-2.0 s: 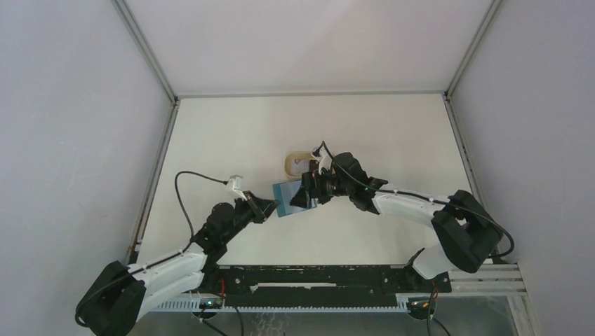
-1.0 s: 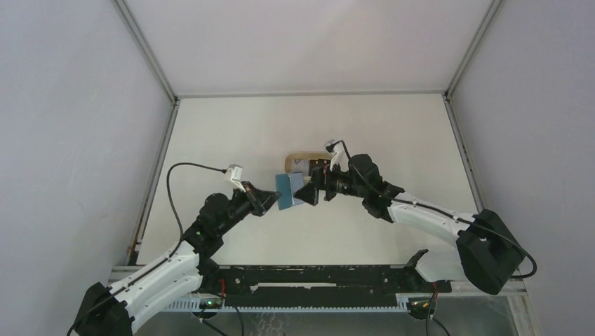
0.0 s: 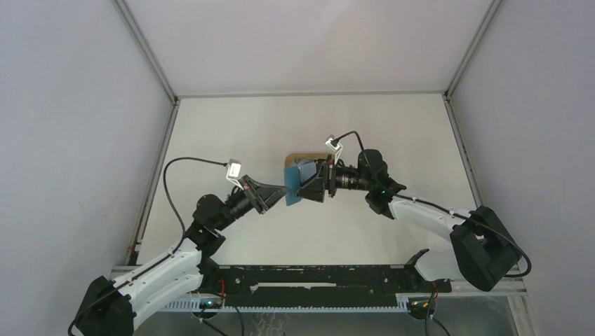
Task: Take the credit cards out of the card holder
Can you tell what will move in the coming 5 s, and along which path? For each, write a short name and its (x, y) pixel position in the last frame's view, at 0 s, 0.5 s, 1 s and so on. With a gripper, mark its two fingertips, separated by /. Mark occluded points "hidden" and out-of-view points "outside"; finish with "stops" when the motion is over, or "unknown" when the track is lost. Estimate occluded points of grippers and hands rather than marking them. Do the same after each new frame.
blue card holder: (299, 183) (303, 182) (306, 184) (306, 183) (306, 183) (301, 184) (283, 187) (288, 190) (290, 195) (293, 196) (296, 198)
black credit card: hidden hidden hidden hidden hidden (304, 183) (313, 185) (319, 173) (322, 161) (324, 164) (325, 167)
robot's left gripper: (288, 188)/(288, 188) (288, 186)/(288, 186) (286, 186)/(286, 186) (286, 186)/(286, 186) (286, 186)/(286, 186) (282, 187)/(282, 187) (275, 188)/(275, 188) (278, 192)/(278, 192) (281, 195)/(281, 195) (286, 197)/(286, 197) (288, 196)/(288, 196)
robot's right gripper: (296, 193)/(302, 185) (299, 191)/(304, 183) (304, 189)/(306, 186) (303, 187)/(304, 185) (303, 185)/(303, 185) (312, 182)/(312, 182) (321, 185)/(321, 185) (328, 158)/(328, 158) (328, 161)/(328, 161) (329, 164)/(329, 164) (330, 164)/(332, 165)

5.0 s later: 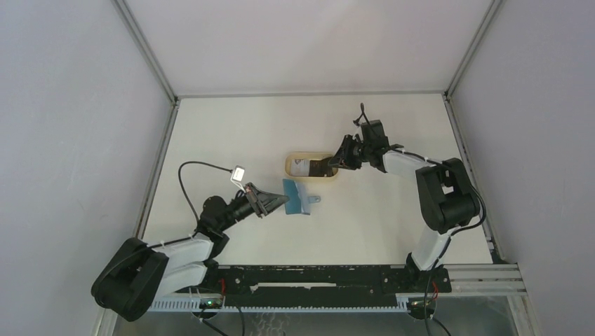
blue card holder: (297, 198) (301, 203) (301, 207) (300, 209) (298, 207) (293, 205) (289, 205) (292, 207) (295, 209) (299, 209) (299, 210)
robot's left gripper: (288, 196)/(288, 196) (285, 203)/(285, 203) (281, 206)/(281, 206) (278, 210)/(278, 210) (277, 208)/(277, 208) (275, 207)/(275, 207) (278, 206)/(278, 206) (283, 208)/(284, 207) (281, 208)/(286, 205) (276, 206)/(283, 203) (273, 205)/(280, 201)
robot's right gripper: (330, 163)/(333, 165) (321, 156)/(335, 157) (316, 195)/(333, 194) (315, 199)/(333, 198) (323, 202)/(324, 202) (313, 190)/(313, 190) (296, 192)/(296, 192) (305, 195)/(305, 195) (318, 203)/(318, 203) (325, 205)/(325, 205) (327, 208)/(327, 208)

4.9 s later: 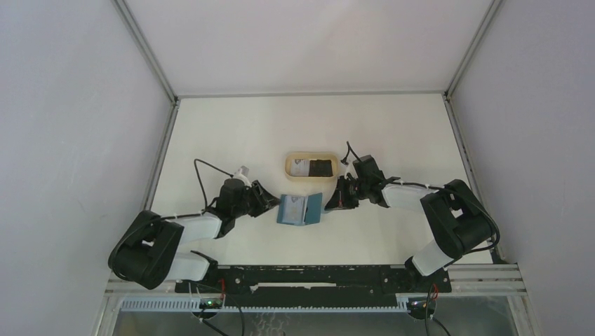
robot's left gripper: (273, 205)/(280, 201) (281, 207)/(287, 203) (288, 203)/(289, 203) (289, 205)/(289, 205) (286, 211)/(286, 211) (284, 211)/(284, 211) (284, 209)/(284, 209) (284, 207)/(284, 207) (270, 208)/(276, 206) stops
robot's right gripper: (327, 208)/(327, 208) (327, 207)/(327, 207) (329, 208)/(329, 208) (330, 190)/(345, 190) (312, 199)/(325, 199) (302, 204)/(314, 205) (295, 207)/(305, 209) (292, 204)/(301, 208) (294, 211)/(303, 215) (296, 211)/(304, 215) (307, 201)/(317, 202)

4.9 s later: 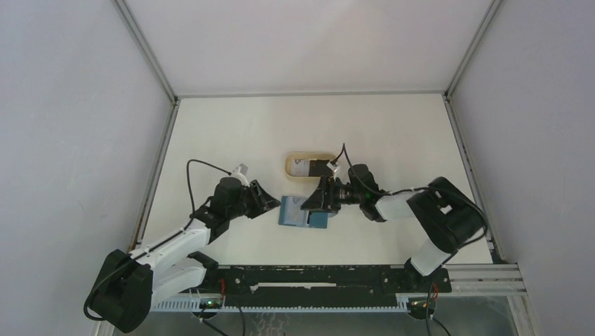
silver card with black stripe: (296, 212) (296, 211) (298, 211) (299, 211) (299, 211) (298, 211) (296, 211) (295, 211) (295, 211) (303, 212) (310, 213)
robot's left gripper: (273, 206)/(279, 203) (275, 205)/(281, 202) (277, 205)/(283, 202) (278, 207)/(285, 204) (279, 206)/(285, 203) (278, 205)/(285, 202) (278, 206)/(284, 203) (285, 207)/(290, 204) (292, 206)/(297, 203) (312, 209)/(317, 206) (304, 211)/(310, 208)
robot's right gripper: (302, 206)/(310, 208) (318, 208)/(333, 209) (324, 214)/(339, 214) (336, 208)/(353, 209) (335, 215)/(348, 219) (329, 213)/(338, 216) (331, 215)/(331, 215) stops

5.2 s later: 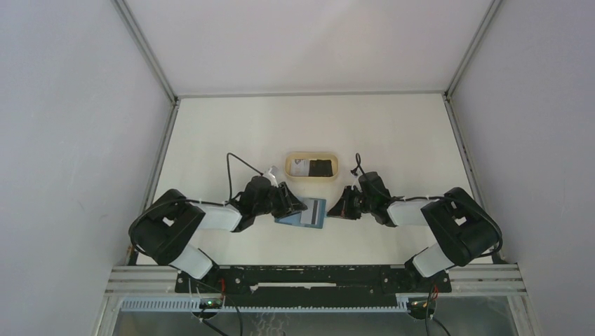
robot's left gripper: (300, 209)/(306, 206) (303, 209)/(308, 207) (308, 208)/(313, 205) (304, 211)/(309, 208) (308, 212)/(314, 210) stops

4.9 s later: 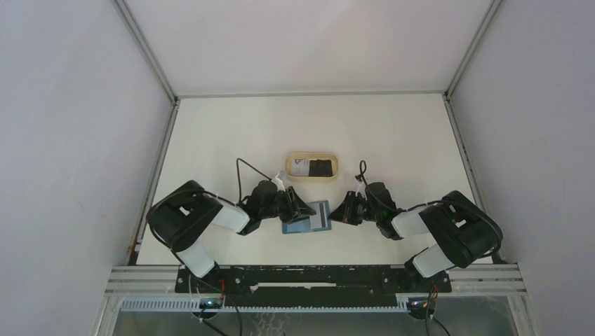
silver card with black stripe: (317, 215) (317, 214) (317, 215) (317, 216) (316, 217) (314, 218) (312, 218) (309, 218) stops
robot's left gripper: (310, 215)/(315, 212) (311, 215)/(315, 211) (313, 214)/(316, 210) (315, 214)/(319, 210) (315, 217)/(319, 214) (312, 219)/(316, 217) (310, 216)/(314, 215) (308, 218)/(309, 218) (305, 220)/(306, 220) (302, 223)/(303, 223) (301, 221)/(301, 221)

